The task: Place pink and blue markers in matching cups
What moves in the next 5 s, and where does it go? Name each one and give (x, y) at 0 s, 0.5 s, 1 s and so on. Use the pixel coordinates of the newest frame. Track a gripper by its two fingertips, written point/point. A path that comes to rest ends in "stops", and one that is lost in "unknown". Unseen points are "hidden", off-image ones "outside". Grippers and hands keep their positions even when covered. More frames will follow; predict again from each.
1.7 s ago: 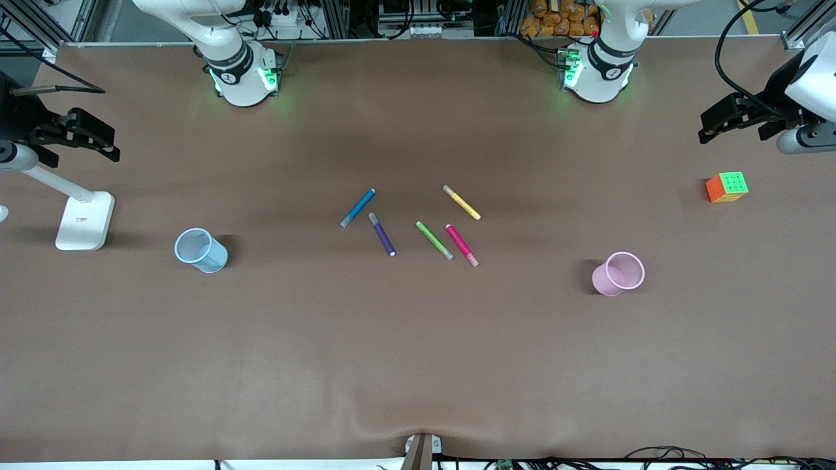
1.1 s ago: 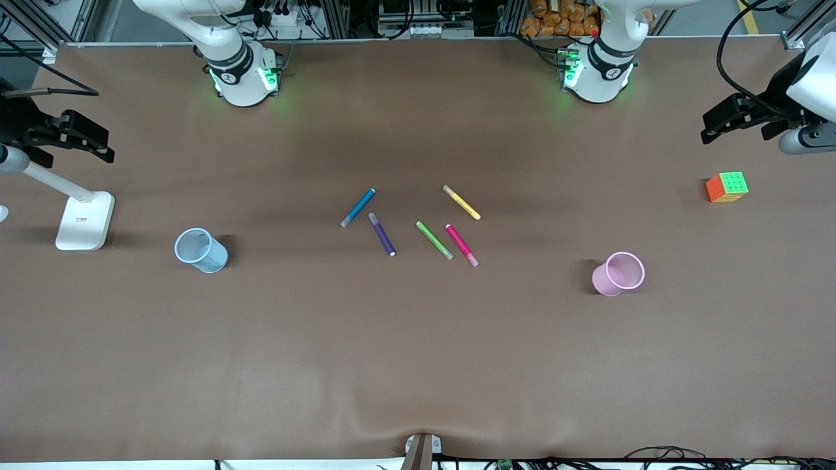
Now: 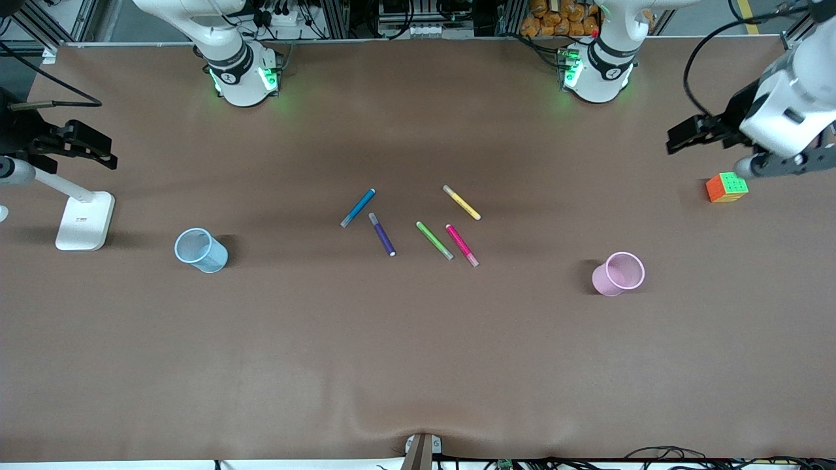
pink marker: (462, 245) (462, 245) (462, 245) (462, 245) (462, 245) (462, 245) (462, 245) (463, 245) (471, 249) (509, 244) (564, 244)
robot's left gripper: (670, 153)/(721, 146) (627, 196)/(672, 190) (583, 232)/(624, 226) (520, 262)/(556, 251) (477, 271)/(507, 255) (468, 269)/(489, 256) (468, 266)/(482, 258) (471, 265)/(476, 261) (479, 269)/(484, 266) (516, 268)/(522, 265) (575, 270)/(583, 268)
robot's right gripper: (60, 169)/(115, 164) (62, 174)/(116, 170) (67, 182)/(120, 178) (80, 194)/(131, 190) (104, 218)/(150, 215) (117, 218)/(161, 221) (169, 220)/(210, 227) (237, 212)/(275, 224) (314, 203)/(346, 220) (326, 206)/(353, 222) (339, 212)/(351, 220)

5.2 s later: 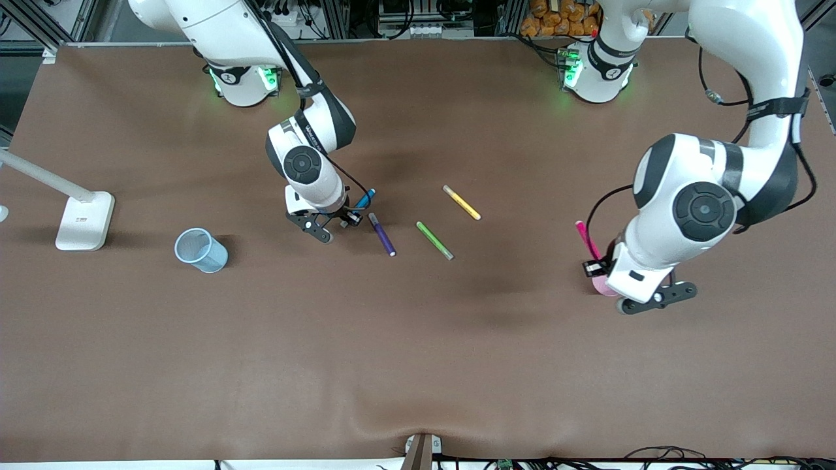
pink marker: (592, 247) (628, 254) (636, 262) hidden hidden hidden hidden hidden (618, 274) stops
blue marker: (358, 208) (358, 208) (358, 208) (358, 206) (311, 225) (229, 243) (187, 259) (182, 260) (178, 261) (183, 257) (188, 257)
robot's left gripper: (601, 273)/(608, 271) (637, 280)/(645, 278) (648, 286)/(656, 284) (649, 289)/(656, 286) (650, 293)/(657, 289) (647, 300)/(653, 296) (638, 298)/(644, 293) (636, 302)/(652, 290) (635, 308)/(671, 286) (649, 297)/(687, 277) (638, 265)/(680, 253)
robot's right gripper: (340, 214)/(352, 221) (346, 218)/(350, 221) (347, 220)/(352, 223) (346, 219)/(351, 223) (294, 243)/(300, 246) (205, 265)/(212, 268) (170, 280)/(178, 281) (155, 282)/(162, 283) (163, 277)/(170, 278) (171, 271)/(178, 272) (176, 270)/(183, 271)

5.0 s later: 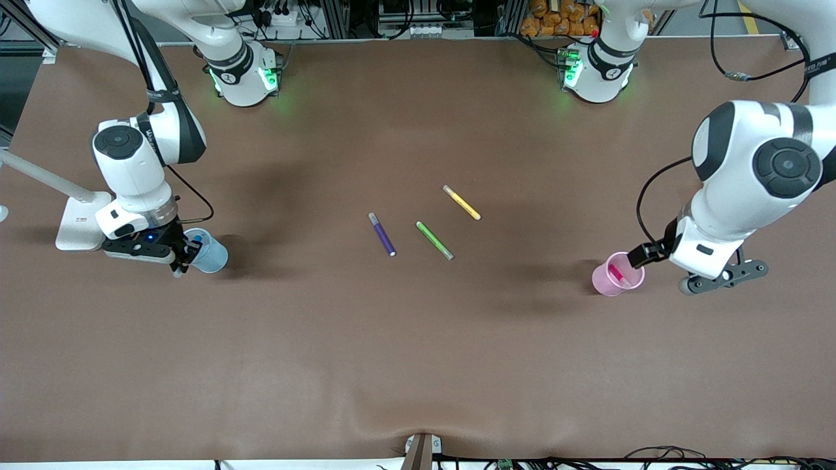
robot's left gripper: (638, 266)/(680, 253) (641, 230)/(687, 218) (659, 202)/(711, 193) (676, 173)/(731, 167) (695, 159)/(751, 152) (707, 158)/(763, 151) stops
robot's right gripper: (176, 270)/(183, 271) (177, 270)/(184, 270) (173, 268)/(189, 270) (153, 268)/(192, 273) (139, 268)/(177, 280) (131, 255)/(169, 269) (94, 244)/(136, 256) (45, 212)/(92, 213) (48, 192)/(100, 189) (47, 177)/(98, 172) (44, 177)/(96, 172)

